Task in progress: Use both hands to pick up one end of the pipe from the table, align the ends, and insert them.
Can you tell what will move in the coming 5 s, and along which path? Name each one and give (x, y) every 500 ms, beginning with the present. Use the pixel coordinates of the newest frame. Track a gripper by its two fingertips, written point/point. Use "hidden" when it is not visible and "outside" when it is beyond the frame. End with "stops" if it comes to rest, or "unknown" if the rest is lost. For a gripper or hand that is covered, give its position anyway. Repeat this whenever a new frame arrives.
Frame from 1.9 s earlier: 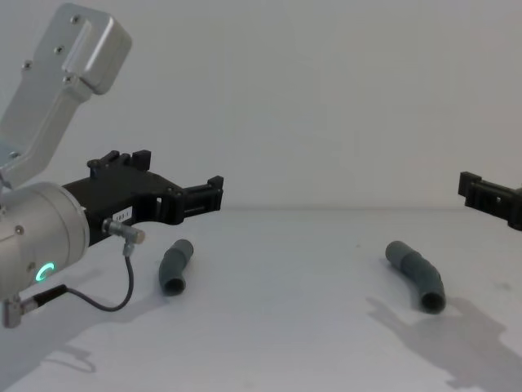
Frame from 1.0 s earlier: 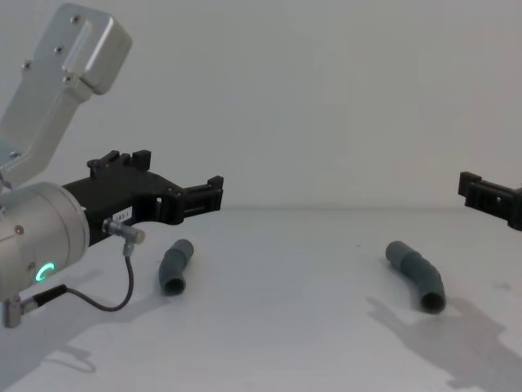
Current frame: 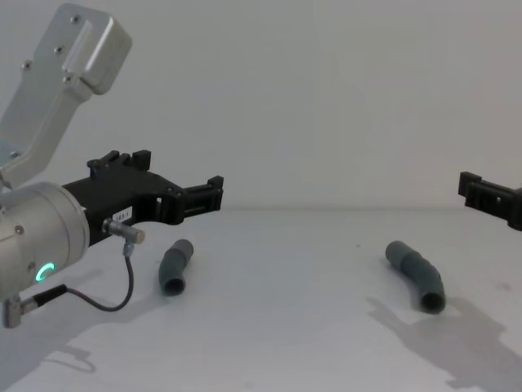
robot's left gripper: (152, 155)/(220, 182) (152, 155)/(220, 182) (144, 156)/(213, 181) (107, 160)/(180, 175) (86, 181)/(160, 186) (99, 206)/(169, 211) (119, 212)/(186, 220) (127, 220)/(193, 227) (132, 228)/(197, 234) (139, 238)/(202, 243) (144, 246)/(206, 251)

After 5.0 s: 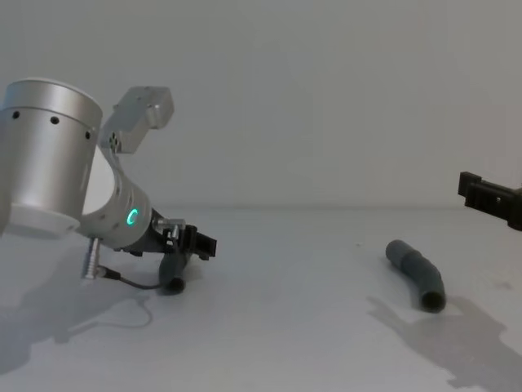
robot's left gripper: (144, 246)/(206, 251) (149, 248)/(210, 255) (151, 251)/(212, 256) (152, 253)/(213, 256) (156, 254)/(211, 258) (169, 256)/(198, 258) stops
robot's right gripper: (460, 178)/(520, 168) (460, 178)/(520, 168) (460, 178)/(520, 168) (460, 178)/(520, 168) (460, 178)/(520, 168) (460, 178)/(520, 168) (460, 178)/(520, 168) (448, 181)/(510, 170) (408, 207)/(467, 191) (401, 219)/(459, 206) (408, 220)/(467, 212)

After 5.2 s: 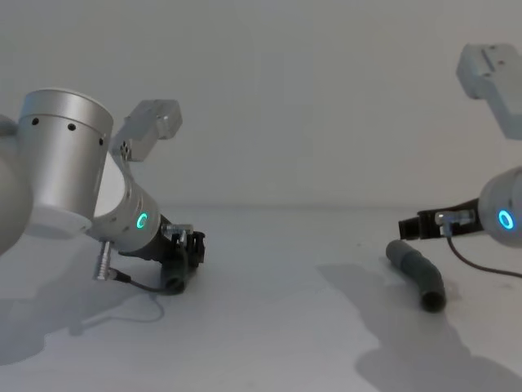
gray corrugated pipe: (419, 273) (419, 273) (419, 273) (419, 273) (419, 273) (420, 273) (422, 273) (422, 273) (415, 272) (415, 272) (414, 261)
robot's right gripper: (407, 228)/(465, 221) (390, 244)/(448, 239) (380, 247)/(437, 242) (381, 250)/(436, 246) (380, 255)/(434, 250) (380, 258)/(434, 253) (378, 259)/(436, 254) (390, 258)/(423, 255) (397, 258)/(417, 256) (397, 258)/(417, 256) (395, 245)/(415, 243)

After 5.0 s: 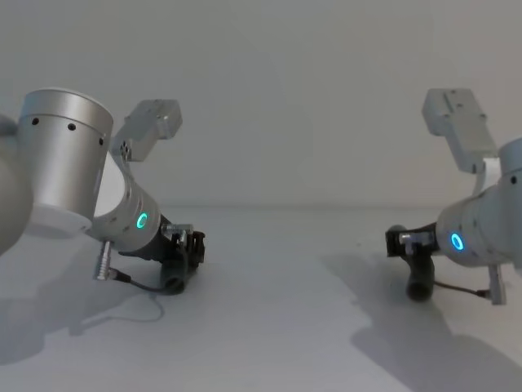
gray pipe with white connector: (177, 263) (177, 263) (177, 263) (177, 263) (177, 263) (177, 263) (177, 263) (177, 263) (177, 263) (175, 260) (166, 247)
gray corrugated pipe: (414, 261) (411, 220) (408, 183) (403, 162) (406, 152) (414, 145) (434, 147) (438, 140) (435, 127) (440, 134) (443, 140)
robot's left gripper: (173, 256)/(194, 258) (173, 256)/(194, 258) (173, 256)/(194, 258) (173, 256)/(194, 258) (173, 256)/(194, 258) (173, 256)/(194, 258) (173, 256)/(194, 258) (173, 256)/(194, 258) (173, 256)/(194, 258) (173, 256)/(194, 257) (166, 236)/(186, 240)
robot's right gripper: (395, 245)/(415, 243) (390, 201)/(409, 200) (380, 157)/(398, 155) (370, 134)/(386, 128) (367, 125)/(380, 114) (380, 123)/(389, 105) (401, 139)/(406, 113) (402, 137)/(406, 110) (399, 126)/(404, 100) (404, 135)/(410, 109) (407, 139)/(412, 113)

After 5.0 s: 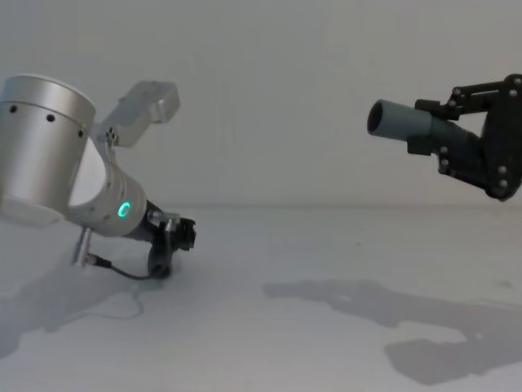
gray pipe with white connector: (166, 247) (166, 211) (170, 187) (163, 174) (147, 164) (157, 159) (179, 158) (208, 162) (232, 167) (249, 168) (257, 166)
gray corrugated pipe: (443, 140) (444, 141) (444, 141) (444, 142) (445, 144) (457, 153) (468, 159) (469, 154) (464, 148) (459, 146) (452, 150)
robot's left gripper: (166, 236)/(186, 240) (172, 195)/(191, 202) (183, 170)/(199, 181) (179, 164)/(192, 177) (165, 155)/(175, 169) (174, 146)/(183, 160) (201, 148)/(209, 162) (229, 154)/(237, 167) (254, 161)/(261, 174) (268, 161)/(275, 174) (276, 159)/(282, 172)
robot's right gripper: (407, 139)/(412, 113) (407, 141)/(412, 114) (408, 141)/(413, 115) (408, 141)/(413, 114) (408, 142)/(413, 116) (423, 157)/(427, 131) (437, 161)/(440, 136) (437, 157)/(441, 132) (432, 149)/(436, 124) (427, 151)/(430, 126) (421, 158)/(422, 132)

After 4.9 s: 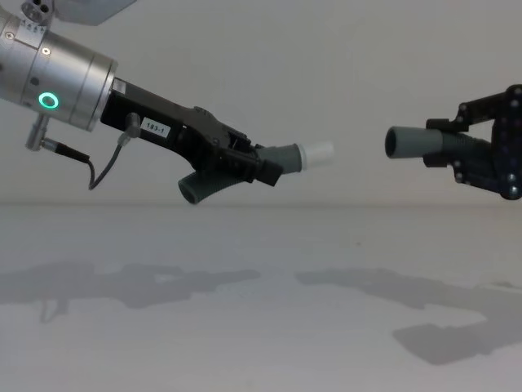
gray pipe with white connector: (255, 167) (263, 166) (271, 164) (278, 163) (281, 162) (283, 160) (285, 160) (288, 159) (290, 159) (291, 158) (293, 155)
gray corrugated pipe: (454, 150) (447, 148) (441, 146) (435, 145) (435, 152) (437, 150) (438, 144) (434, 140) (430, 139) (430, 141) (433, 147)
robot's left gripper: (274, 160)/(280, 173) (282, 159)/(288, 171) (292, 159)/(297, 171) (298, 157)/(304, 169) (300, 155)/(306, 167) (301, 155)/(308, 167) (303, 153)/(309, 165) (306, 153)/(313, 165) (308, 153)/(314, 166) (310, 153)/(316, 165) (310, 149)/(317, 161)
robot's right gripper: (422, 157)/(424, 132) (413, 157)/(414, 132) (407, 150)/(407, 125) (405, 154)/(405, 129) (404, 165)/(404, 140) (408, 161)/(408, 137) (407, 152)/(407, 128) (404, 152)/(403, 127) (399, 149)/(399, 125) (400, 152)/(399, 127) (403, 161)/(402, 136)

